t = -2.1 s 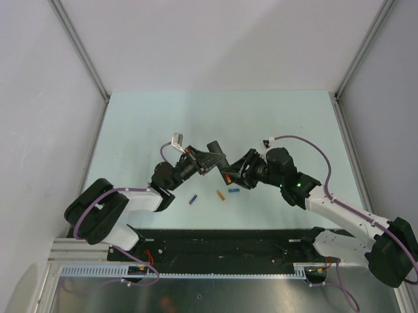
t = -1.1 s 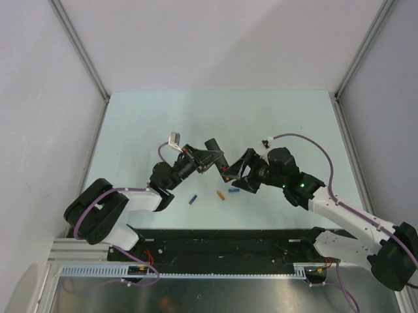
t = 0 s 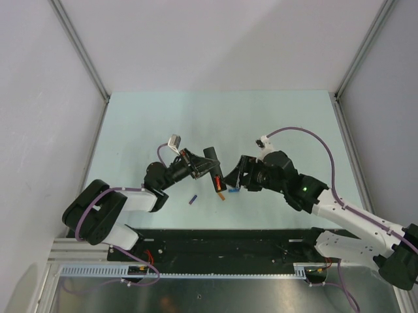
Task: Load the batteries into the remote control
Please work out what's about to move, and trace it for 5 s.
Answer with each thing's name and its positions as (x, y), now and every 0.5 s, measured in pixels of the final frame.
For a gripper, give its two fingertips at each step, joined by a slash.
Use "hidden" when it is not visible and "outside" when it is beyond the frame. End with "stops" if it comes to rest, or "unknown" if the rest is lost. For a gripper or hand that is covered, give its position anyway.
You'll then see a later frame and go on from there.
robot's right gripper: (224, 180)/(237, 181) (222, 176)/(236, 178) (221, 175)/(235, 177) (219, 176)/(233, 178) (218, 176)/(232, 178) (216, 177)/(230, 179) (217, 175)/(232, 177) (220, 177)/(234, 178) (215, 184)/(222, 185) (216, 182)/(221, 183) (215, 181)/(218, 182)

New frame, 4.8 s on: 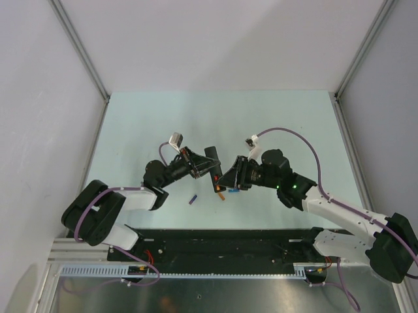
black remote control: (216, 170) (214, 169) (198, 179) (189, 183) stops
red battery: (217, 183) (216, 183) (201, 192) (194, 196) stops
orange battery: (221, 195) (221, 195) (221, 195) hidden (221, 195) hidden (226, 185) (227, 177) (227, 178) (227, 179) hidden
robot's left gripper: (220, 161)/(219, 160) (219, 160)/(219, 160) (200, 167)/(200, 166) (189, 172)/(189, 173) (191, 175)/(191, 175) stops
robot's right gripper: (216, 182)/(220, 182) (214, 180)/(224, 182) (233, 183)/(246, 184) (221, 196)/(230, 193) (219, 194)/(225, 191) (223, 193)/(223, 193) (224, 186)/(225, 186) (226, 177)/(228, 176) (223, 175)/(233, 173) (226, 178)/(232, 177) (226, 181)/(232, 179)

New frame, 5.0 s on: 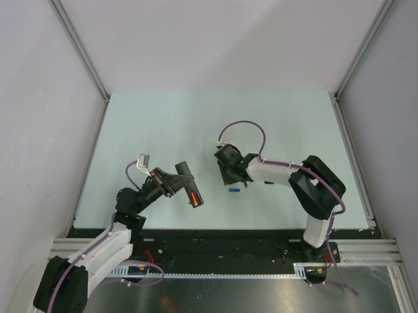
black remote control: (189, 185) (189, 185) (189, 185) (189, 184) (191, 181) (198, 172) (209, 171) (213, 174) (215, 178) (216, 179) (218, 181)
red battery: (193, 198) (193, 198) (193, 198) (194, 198) (195, 195) (203, 185) (213, 184) (217, 188) (219, 190) (220, 192) (221, 193)
orange battery: hidden hidden hidden hidden (227, 176) (229, 188) (226, 187) (221, 188) (224, 192) stops
robot's left gripper: (192, 175)/(192, 175) (192, 176)/(192, 176) (192, 176)/(192, 176) (192, 176)/(192, 176) (192, 172)/(192, 172) (201, 163)/(201, 163) (213, 163)/(213, 163) (217, 167)/(217, 166) (218, 170)/(219, 169) (220, 172)/(220, 171) (221, 174)/(221, 173)
robot's right gripper: (226, 181)/(232, 179) (228, 182)/(231, 181) (227, 182)/(232, 180) (229, 181)/(229, 181) (227, 179)/(227, 179) (232, 194)/(232, 194) (230, 192)/(230, 192) (225, 195)/(225, 195) (228, 197)/(228, 197) stops

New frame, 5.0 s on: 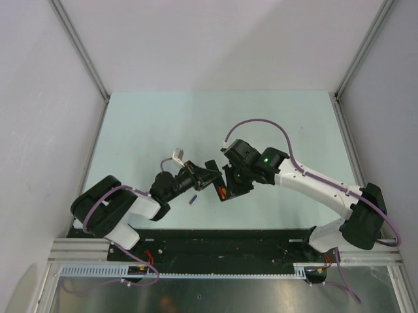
black remote control: (217, 181) (218, 181) (220, 182) (221, 181) (218, 179) (217, 174) stops
red battery: (221, 193) (222, 194) (223, 195) (223, 194) (220, 191) (220, 188) stops
orange battery: (225, 193) (225, 193) (226, 194) (226, 194) (224, 191) (223, 186) stops
robot's left gripper: (221, 174)/(221, 173) (222, 175)/(222, 174) (223, 175)/(223, 174) (224, 174)/(224, 173) (221, 171)/(221, 170) (222, 166)/(221, 165) stops
robot's right gripper: (229, 197)/(229, 197) (228, 196)/(229, 196) (226, 196)/(231, 195) (223, 187)/(233, 185) (232, 182)/(245, 177) (227, 191)/(238, 181) (223, 191)/(231, 182) (223, 189)/(230, 181) (222, 188)/(227, 181) (221, 186)/(225, 182) (220, 184)/(222, 183)

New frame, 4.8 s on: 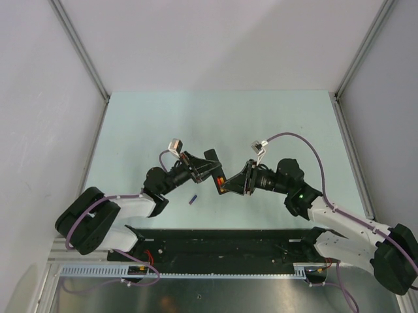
black remote control: (217, 171) (217, 175) (216, 179) (211, 188) (210, 190) (210, 190) (210, 190) (210, 190) (210, 190) (212, 189) (225, 175)
red battery: (219, 185) (219, 188) (217, 193) (213, 201) (212, 203) (212, 203) (212, 203) (212, 203) (212, 204) (214, 203) (227, 188)
orange battery: (223, 183) (222, 188) (221, 192) (216, 201) (215, 203) (215, 203) (215, 203) (215, 203) (215, 203) (217, 202) (230, 187)
black battery cover: hidden hidden (269, 181) hidden hidden (269, 181) (267, 180) (266, 180) (265, 180) (264, 185) (253, 187)
robot's left gripper: (221, 164)/(221, 163) (221, 165)/(221, 164) (219, 171)/(219, 170) (215, 180)/(215, 179) (214, 182)/(214, 181) (214, 182)/(214, 181) (214, 182)/(214, 181) (214, 182)/(214, 181) (214, 182)/(214, 181) (215, 183)/(216, 182) (229, 169)/(229, 167)
robot's right gripper: (221, 184)/(223, 183) (220, 185)/(222, 184) (235, 169)/(247, 168) (262, 183)/(279, 185) (263, 182)/(279, 184) (262, 180)/(273, 180) (259, 178)/(274, 179) (262, 177)/(272, 178) (262, 176)/(270, 177) (261, 181)/(270, 182) (248, 184)/(257, 182)

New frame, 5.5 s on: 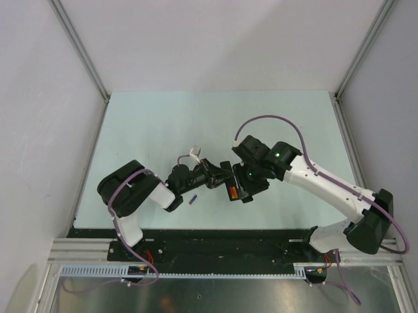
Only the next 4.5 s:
black battery cover: (247, 199) (238, 198) (237, 197) (236, 196) stops
robot's right gripper: (241, 197)/(250, 194) (233, 196)/(241, 193) (234, 195)/(242, 192) (232, 194)/(240, 191) (231, 194)/(239, 191) (229, 194)/(237, 192) stops

